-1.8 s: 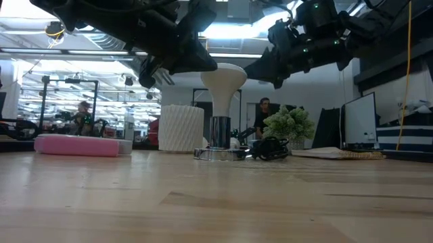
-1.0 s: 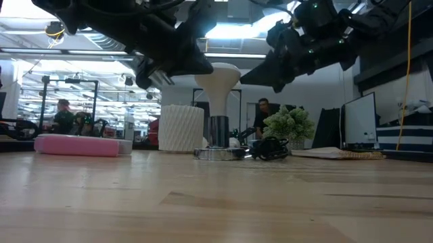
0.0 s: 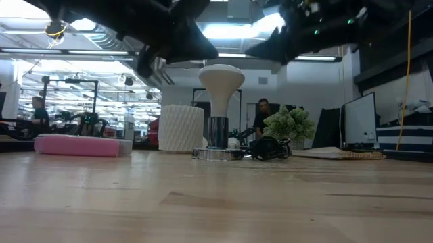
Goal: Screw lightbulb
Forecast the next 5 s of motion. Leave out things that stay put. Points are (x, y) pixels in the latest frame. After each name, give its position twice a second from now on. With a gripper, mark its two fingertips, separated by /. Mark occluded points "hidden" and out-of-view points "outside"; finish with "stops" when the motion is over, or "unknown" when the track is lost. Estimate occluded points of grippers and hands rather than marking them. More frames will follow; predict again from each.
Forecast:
robot's left gripper: (215, 53)/(215, 53) (218, 62)/(218, 62) (212, 68)/(213, 67) (205, 67)/(206, 66) (201, 72)/(202, 72) (197, 64)/(197, 64) (193, 58)/(193, 58) (193, 59)/(193, 58) (197, 61)/(197, 61) (201, 61)/(202, 61) (201, 62)/(202, 62)
robot's right gripper: (246, 53)/(246, 53) (240, 78)/(240, 78) (240, 77)/(240, 77) (241, 75)/(241, 75) (242, 68)/(242, 68) (242, 66)/(242, 66) (242, 67)/(242, 67) (241, 65)/(241, 65) (242, 69)/(242, 69) stops

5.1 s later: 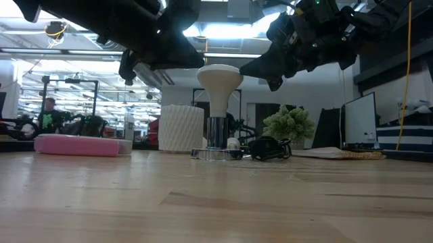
robot's left gripper: (201, 62)/(202, 62) (201, 62)/(202, 62) (202, 59)/(202, 59) (201, 58)/(201, 58) (206, 41)/(206, 41) (212, 34)/(212, 34) (219, 43)/(219, 43) (219, 65)/(220, 65) (210, 65)/(210, 65) (199, 69)/(199, 69) (193, 66)/(194, 66)
robot's right gripper: (242, 71)/(242, 71) (241, 68)/(241, 68) (241, 68)/(241, 68) (245, 67)/(245, 67) (252, 59)/(252, 59) (254, 66)/(254, 66) (246, 58)/(246, 58) (236, 74)/(236, 74) (234, 76)/(234, 76) (233, 75)/(233, 75) (234, 71)/(234, 71)

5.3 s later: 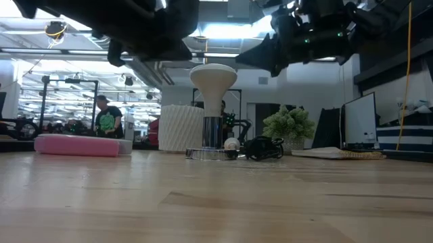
robot's left gripper: (189, 55)/(190, 55) (198, 59)/(198, 58) (202, 65)/(202, 65) (194, 64)/(194, 64) (192, 62)/(192, 62) (197, 39)/(197, 39) (208, 64)/(209, 64) (205, 72)/(205, 72) (202, 73)/(202, 73) (200, 60)/(201, 60) (206, 62)/(207, 62)
robot's right gripper: (237, 59)/(237, 59) (238, 63)/(238, 63) (235, 77)/(235, 77) (234, 74)/(234, 74) (236, 67)/(236, 67) (242, 48)/(242, 48) (236, 75)/(236, 75) (238, 81)/(238, 81) (239, 75)/(239, 75) (251, 55)/(251, 55) (239, 60)/(239, 60)

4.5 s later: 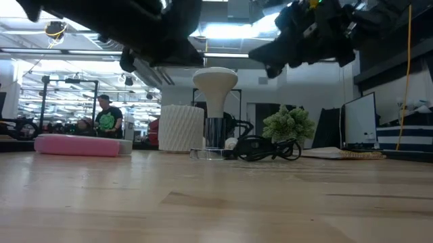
robot's left gripper: (200, 60)/(201, 60) (206, 62)/(207, 62) (205, 71)/(205, 71) (200, 74)/(200, 74) (199, 64)/(199, 64) (204, 71)/(204, 71) (204, 71)/(204, 71) (204, 71)/(204, 71) (204, 71)/(204, 71) (204, 74)/(205, 74) (194, 69)/(195, 69)
robot's right gripper: (251, 55)/(251, 55) (239, 60)/(239, 60) (235, 75)/(235, 75) (236, 76)/(236, 76) (236, 56)/(236, 56) (235, 72)/(235, 72) (235, 78)/(235, 78) stops

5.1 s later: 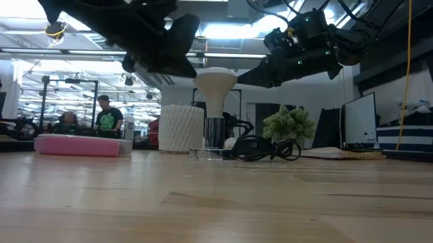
robot's left gripper: (194, 73)/(194, 73) (195, 76)/(195, 76) (199, 71)/(199, 70) (200, 70)/(200, 70) (199, 74)/(199, 74) (196, 79)/(196, 79) (199, 63)/(199, 63) (199, 61)/(199, 61) (199, 65)/(200, 65) (204, 68)/(204, 68) (206, 68)/(206, 67)
robot's right gripper: (236, 80)/(236, 80) (236, 80)/(236, 80) (236, 80)/(236, 80) (236, 77)/(236, 77) (237, 79)/(237, 79) (238, 73)/(238, 73) (239, 53)/(239, 53) (241, 61)/(241, 61) (241, 61)/(241, 61) (244, 61)/(244, 61) (240, 77)/(240, 77)

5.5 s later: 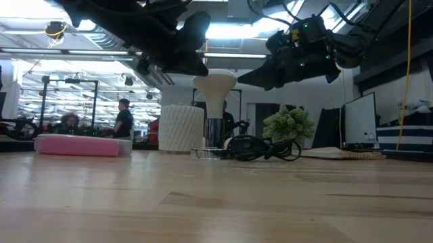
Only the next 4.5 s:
robot's left gripper: (206, 72)/(206, 71) (203, 76)/(203, 76) (202, 72)/(202, 72) (201, 65)/(201, 65) (200, 64)/(201, 64) (200, 64)/(201, 64) (200, 64)/(201, 64) (200, 65)/(201, 64) (201, 67)/(202, 67) (210, 75)/(210, 74)
robot's right gripper: (239, 79)/(239, 79) (236, 74)/(236, 74) (235, 60)/(235, 60) (241, 28)/(241, 28) (241, 35)/(241, 35) (242, 39)/(242, 39) (242, 42)/(242, 42) (241, 44)/(241, 44) (240, 47)/(240, 47) (242, 54)/(242, 54)

